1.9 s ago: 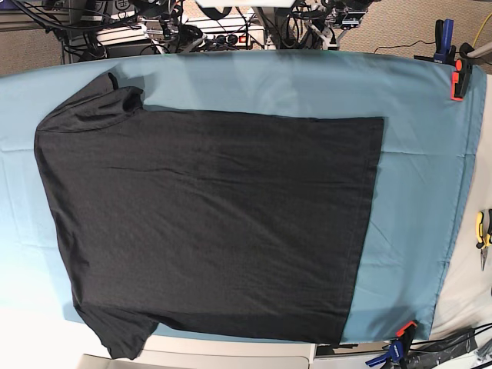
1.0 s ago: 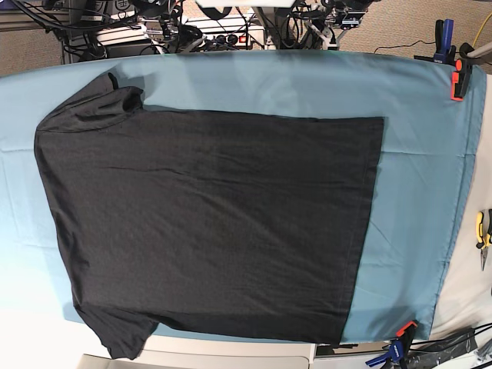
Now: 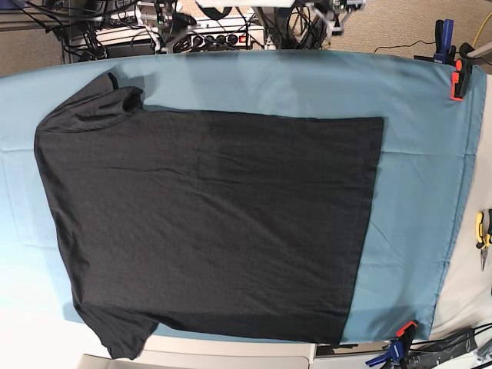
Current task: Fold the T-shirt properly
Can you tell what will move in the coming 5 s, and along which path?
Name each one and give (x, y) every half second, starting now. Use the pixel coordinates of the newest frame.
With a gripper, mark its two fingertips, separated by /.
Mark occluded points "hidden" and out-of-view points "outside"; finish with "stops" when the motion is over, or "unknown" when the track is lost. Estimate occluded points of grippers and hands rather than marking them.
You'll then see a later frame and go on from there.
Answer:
robot's left gripper: (322, 8)/(319, 8) outside (387, 4)/(384, 3) (400, 30)/(398, 29) (392, 62)/(391, 60) (354, 46)/(354, 44) (349, 36)/(350, 34) (341, 36)/(343, 22) (340, 43)/(341, 26) stops
robot's right gripper: (189, 29)/(188, 29) (163, 13)/(162, 13) (130, 9)/(128, 9) (98, 31)/(96, 32) (22, 90)/(21, 91) (45, 109)/(44, 111) (61, 112)/(61, 113) (63, 83)/(56, 100) (58, 75)/(50, 95) (61, 81)/(52, 101) (79, 83)/(72, 101)

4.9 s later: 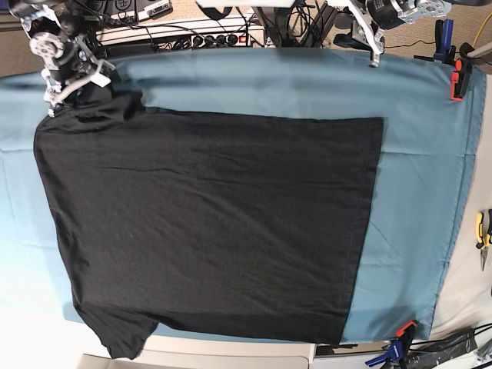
robot's left gripper: (338, 46)/(339, 28) (338, 46)/(339, 28) (337, 45)/(338, 27) (337, 45)/(338, 27) (337, 45)/(338, 27) (337, 45)/(338, 27) (354, 55)/(356, 39) (359, 79)/(357, 62) (382, 123)/(378, 107) (360, 143)/(358, 127) (368, 135)/(366, 119)
robot's right gripper: (78, 79)/(71, 98) (78, 93)/(71, 111) (90, 99)/(83, 118) (86, 107)/(83, 116) (85, 111)/(84, 112) stops

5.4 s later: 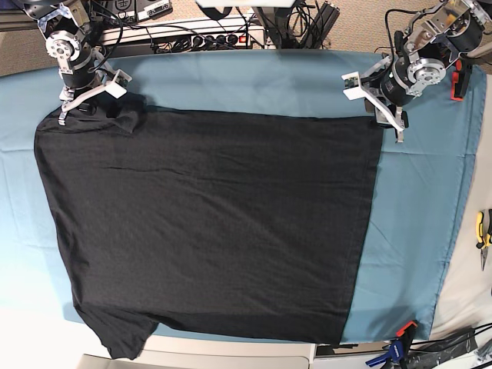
black T-shirt: (206, 219) (206, 219) (206, 219) (205, 220) (205, 218) (204, 215) (203, 213) (205, 208) (206, 203) (207, 196) (208, 191)
robot's left gripper: (372, 129)/(370, 112) (364, 124)/(361, 107) (365, 144)/(362, 128) (371, 149)/(368, 134) (368, 138)/(368, 136) (363, 131)/(363, 129) (358, 105)/(358, 103) (373, 112)/(373, 110) (382, 108)/(382, 106) (381, 90)/(381, 88) (384, 72)/(384, 70)
robot's right gripper: (84, 109)/(83, 110) (84, 109)/(83, 110) (84, 109)/(83, 110) (84, 109)/(83, 110) (84, 109)/(83, 110) (81, 107)/(80, 108) (84, 89)/(84, 90) (73, 66)/(73, 67) (72, 40)/(71, 41) (65, 35)/(64, 36) (68, 43)/(67, 44)

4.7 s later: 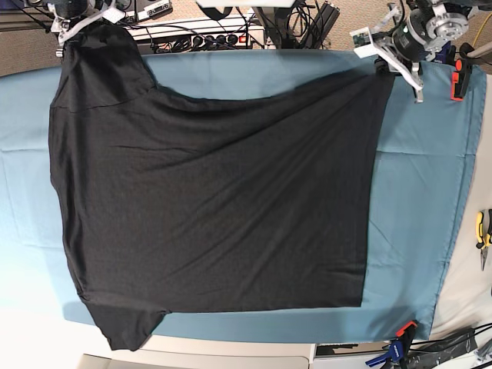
black T-shirt: (208, 194) (209, 190) (210, 186) (211, 181) (211, 176) (212, 171) (212, 174) (212, 189) (212, 201) (215, 207) (216, 208)
robot's left gripper: (381, 77)/(381, 75) (392, 82)/(391, 80) (392, 85)/(392, 83) (394, 83)/(394, 81) (395, 60)/(395, 58) (397, 57)/(396, 56) (400, 67)/(399, 65) (401, 93)/(400, 91) (400, 122)/(399, 120) (391, 148)/(390, 147) (389, 155)/(389, 153)
robot's right gripper: (69, 39)/(68, 40) (61, 48)/(60, 49) (51, 40)/(51, 41) (41, 19)/(40, 20) (41, 19)/(40, 20) (39, 21)/(38, 22) (45, 35)/(44, 36) (41, 94)/(41, 95) (39, 154)/(38, 155) (56, 181)/(55, 182) (54, 200)/(53, 201)

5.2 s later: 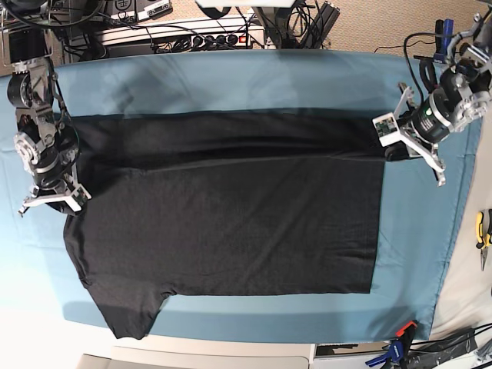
black T-shirt: (215, 208) (215, 208) (215, 208) (215, 208) (215, 208) (215, 208) (215, 209) (215, 209) (214, 212) (212, 217) (211, 218)
robot's left gripper: (390, 163)/(389, 161) (384, 162)/(383, 160) (383, 161)/(383, 160) (372, 162)/(371, 160) (360, 175)/(360, 173) (375, 183)/(374, 181) (380, 182)/(380, 180) (382, 192)/(374, 170) stops
robot's right gripper: (57, 203)/(56, 204) (60, 213)/(59, 214) (76, 215)/(76, 216) (76, 215)/(76, 216) (74, 210)/(73, 211) (71, 219)/(70, 220) (64, 221)/(63, 222) (70, 215)/(58, 228) (36, 227)/(22, 236) (31, 227)/(17, 235) (60, 204)/(49, 217)

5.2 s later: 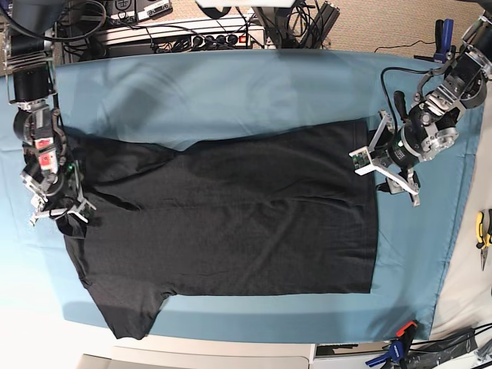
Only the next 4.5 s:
robot's left gripper: (380, 191)/(371, 169) (376, 162)/(368, 140) (357, 149)/(349, 126) (348, 148)/(340, 125) (348, 148)/(340, 125) (348, 149)/(340, 126) (343, 139)/(336, 116) (341, 148)/(336, 127) (346, 141)/(344, 134) (345, 137)/(345, 136)
robot's right gripper: (68, 189)/(57, 203) (46, 165)/(36, 182) (49, 115)/(41, 132) (63, 120)/(54, 135) (49, 127)/(40, 142) (60, 143)/(59, 144) (57, 142)/(56, 144) (56, 142)/(55, 143) (54, 141)/(53, 142) (52, 142)/(51, 143)

